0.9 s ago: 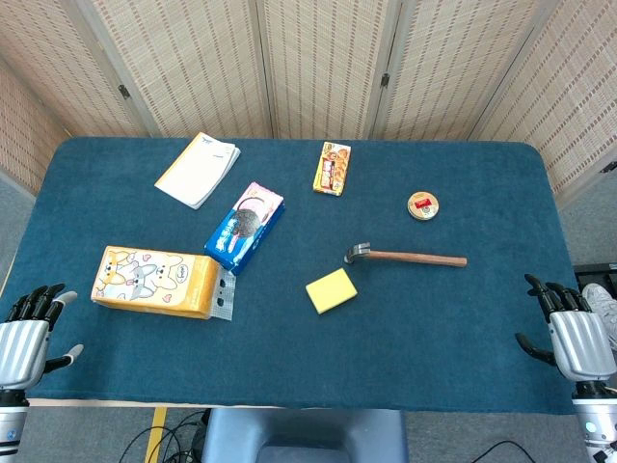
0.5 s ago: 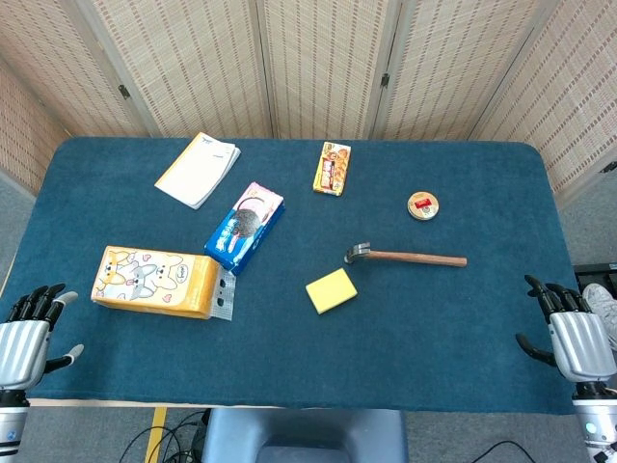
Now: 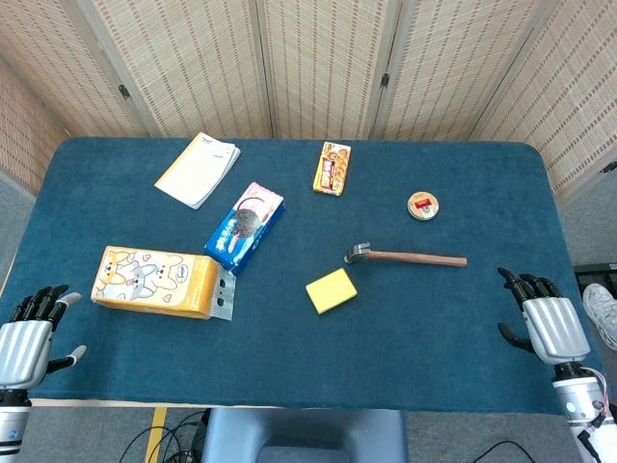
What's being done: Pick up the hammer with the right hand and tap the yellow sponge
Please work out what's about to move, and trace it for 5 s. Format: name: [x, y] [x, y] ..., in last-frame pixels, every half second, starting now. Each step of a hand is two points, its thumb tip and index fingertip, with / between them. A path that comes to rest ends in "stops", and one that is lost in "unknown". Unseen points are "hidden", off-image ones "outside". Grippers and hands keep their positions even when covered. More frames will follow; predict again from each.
left robot hand: [85, 348]/[79, 295] [78, 351]/[71, 299] [71, 352]/[65, 303] [69, 353]/[64, 305] [67, 353]/[60, 306] [64, 355]/[57, 308] [61, 356]/[54, 309] [59, 358]/[52, 311] [58, 360]/[51, 314] stops
right robot hand: [499, 325]/[499, 269] [458, 296]/[451, 249] [422, 272]/[411, 232] [398, 265]/[389, 239] [389, 268]/[379, 244] [383, 265]/[373, 248] [381, 264]/[372, 248] [380, 263]/[372, 248] stops

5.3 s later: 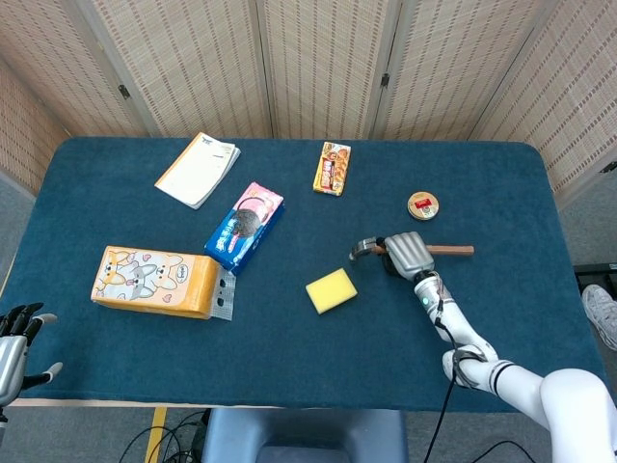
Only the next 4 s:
wooden-handled claw hammer: [410, 249] [419, 255] [410, 264] [402, 273] [393, 273] [389, 276] [399, 265] [399, 253] [389, 251]
right robot hand: [384, 258]/[377, 245] [384, 260]/[376, 248] [377, 274]/[368, 261] [370, 285]/[360, 271] [362, 286]/[351, 272] [357, 288]/[347, 275] [366, 273]/[357, 260] [378, 260]/[370, 232] [387, 257]/[380, 206]

